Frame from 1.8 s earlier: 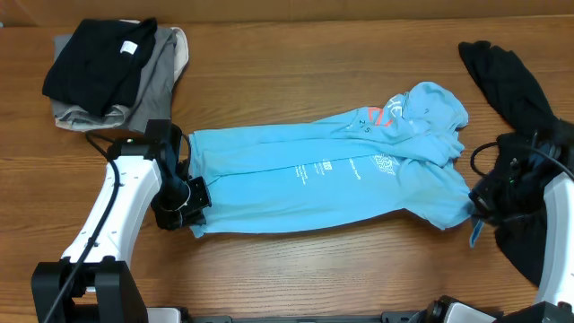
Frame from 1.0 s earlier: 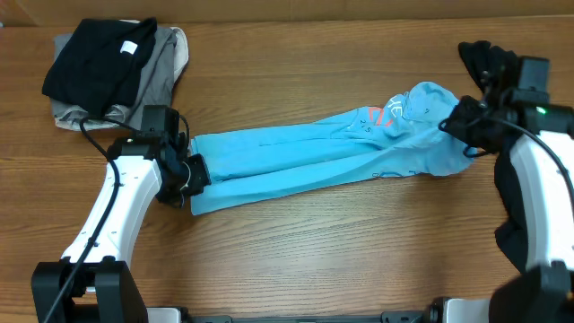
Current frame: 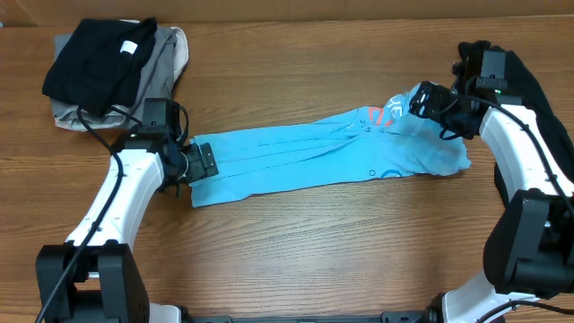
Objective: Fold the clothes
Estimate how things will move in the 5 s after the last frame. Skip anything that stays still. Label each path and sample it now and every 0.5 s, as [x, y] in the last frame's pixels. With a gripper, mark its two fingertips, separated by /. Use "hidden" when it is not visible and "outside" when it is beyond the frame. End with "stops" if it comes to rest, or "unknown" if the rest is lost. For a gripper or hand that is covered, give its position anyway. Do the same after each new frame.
light blue t-shirt: [343, 151] [343, 151] [343, 151] [343, 151] [334, 153] [302, 146] [305, 145] [325, 145] [332, 145] stops
robot's left gripper: [169, 182]/[209, 168] [169, 172]/[210, 163] [185, 174]/[222, 169] [215, 161]/[217, 161] [202, 170]/[202, 170] [175, 119]/[175, 119] [206, 107]/[206, 107] [263, 123]/[263, 123] [282, 126]/[312, 130] [242, 103]/[285, 106] [233, 115]/[266, 117]
robot's right gripper: [411, 106]/[448, 122] [412, 104]/[449, 119] [411, 107]/[448, 122] [411, 117]/[442, 131] [422, 126]/[423, 127] [416, 120]/[416, 120] [407, 127]/[407, 127] stops

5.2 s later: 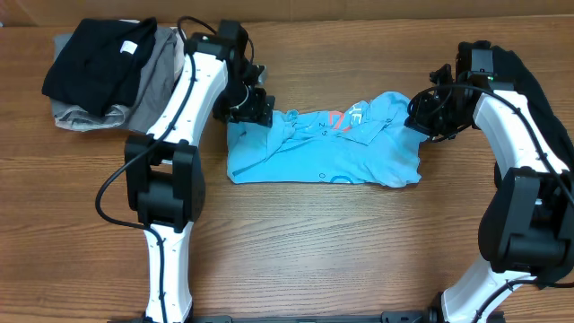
robot's left gripper: [241, 122]/[271, 124] [247, 118]/[264, 120] [263, 120]/[263, 120] [285, 150]/[285, 150] [301, 163]/[320, 168] [303, 120]/[333, 130] [290, 80]/[334, 99] [256, 66]/[303, 78] [232, 53]/[283, 65] [223, 50]/[276, 63] [223, 54]/[275, 67]
robot's right gripper: [406, 124]/[406, 124] [406, 124]/[406, 124] [406, 124]/[406, 124] [407, 124]/[407, 124] [406, 122]/[410, 124] [388, 113]/[416, 127] [382, 115]/[409, 131] [387, 109]/[416, 123] [412, 111]/[448, 123] [423, 112]/[467, 117] [418, 119]/[456, 126]

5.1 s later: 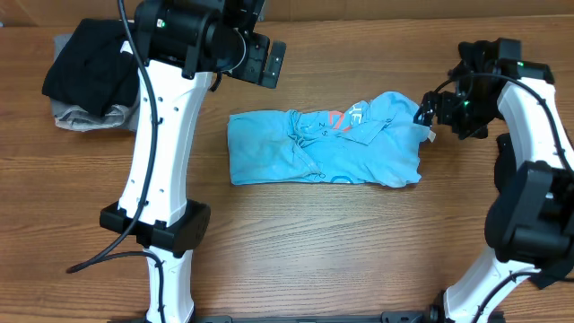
light blue t-shirt: [331, 145] [331, 145] [331, 145] [331, 145] [331, 145] [331, 145] [352, 148] [366, 146] [340, 146] [316, 151] [311, 155]
robot's left gripper: [224, 57]/[275, 69] [225, 63]/[275, 75] [225, 61]/[276, 73] [225, 61]/[276, 73] [224, 60]/[275, 72] [223, 60]/[274, 72] [222, 57]/[273, 69] [207, 48]/[260, 59] [127, 41]/[181, 37] [130, 61]/[179, 55] [135, 63]/[183, 57]
robot's right gripper: [414, 122]/[450, 130] [407, 124]/[441, 134] [404, 128]/[437, 138] [404, 129]/[437, 138] [397, 134]/[425, 145] [404, 143]/[408, 145] [433, 151]/[433, 151] [448, 125]/[448, 125] [346, 124]/[347, 124] [261, 148]/[284, 142] [294, 119]/[333, 118]

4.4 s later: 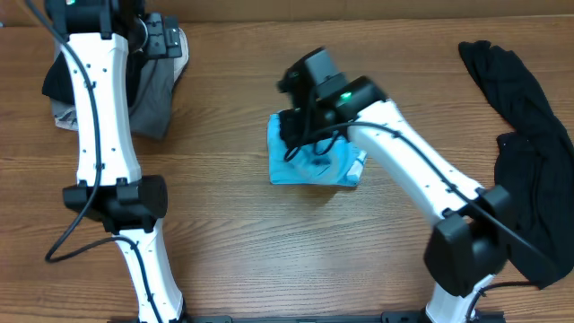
light blue t-shirt: [317, 151] [312, 154] [308, 157] [305, 160] [303, 159] [301, 158] [300, 158] [300, 158] [300, 158] [299, 158] [296, 161]
robot's left gripper: [126, 56]/[176, 50] [134, 63]/[182, 57] [136, 62]/[184, 55] [136, 62]/[184, 55] [136, 61]/[184, 55] [140, 59]/[187, 52] stops
robot's right gripper: [277, 139]/[284, 137] [279, 129]/[318, 125] [306, 138]/[320, 141] [304, 129]/[326, 135] [298, 102]/[298, 102] [273, 107]/[278, 108] [268, 124]/[297, 121] [274, 148]/[299, 141] [289, 141]/[299, 138] [297, 146]/[297, 146] [260, 180]/[268, 176]

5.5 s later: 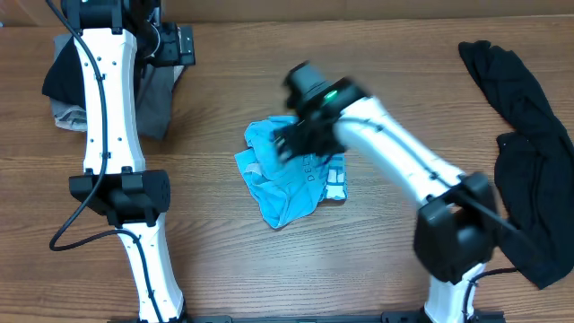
light blue t-shirt: [292, 167] [292, 167] [294, 167] [302, 167] [289, 132] [222, 68] [159, 33] [136, 45] [114, 56] [105, 60] [101, 63]
robot's left gripper: [148, 66]/[194, 59] [219, 115]/[257, 114] [252, 153]/[288, 152] [280, 159]/[302, 162] [287, 143]/[290, 143] [215, 11]/[218, 9] [76, 10]/[78, 6] [80, 4]/[80, 0] [65, 97]/[85, 61] [21, 106]/[55, 73] outside/[24, 14]
robot's right gripper: [279, 159]/[318, 152] [367, 113]/[404, 124] [387, 108]/[422, 122] [387, 109]/[422, 122] [387, 109]/[422, 122] [387, 108]/[422, 121] [387, 108]/[422, 121] [387, 112]/[422, 125] [387, 112]/[422, 125] [387, 112]/[422, 125] [393, 96]/[431, 107]

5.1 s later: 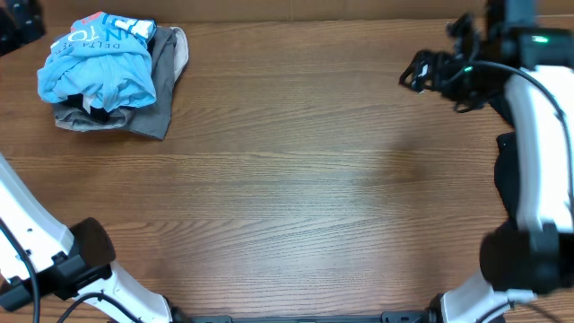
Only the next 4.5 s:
robot's left gripper: outside/[41, 5] [19, 19]/outside [20, 20]/outside [21, 20]/outside [20, 20]/outside [21, 20]/outside [21, 20]/outside [21, 20]/outside [22, 19]/outside [155, 88]/[204, 83]
robot's right gripper: [402, 82]/[442, 92] [430, 79]/[480, 83] [430, 58]/[482, 59] [438, 101]/[500, 91] [423, 170]/[476, 164] [412, 181]/[460, 176] stops

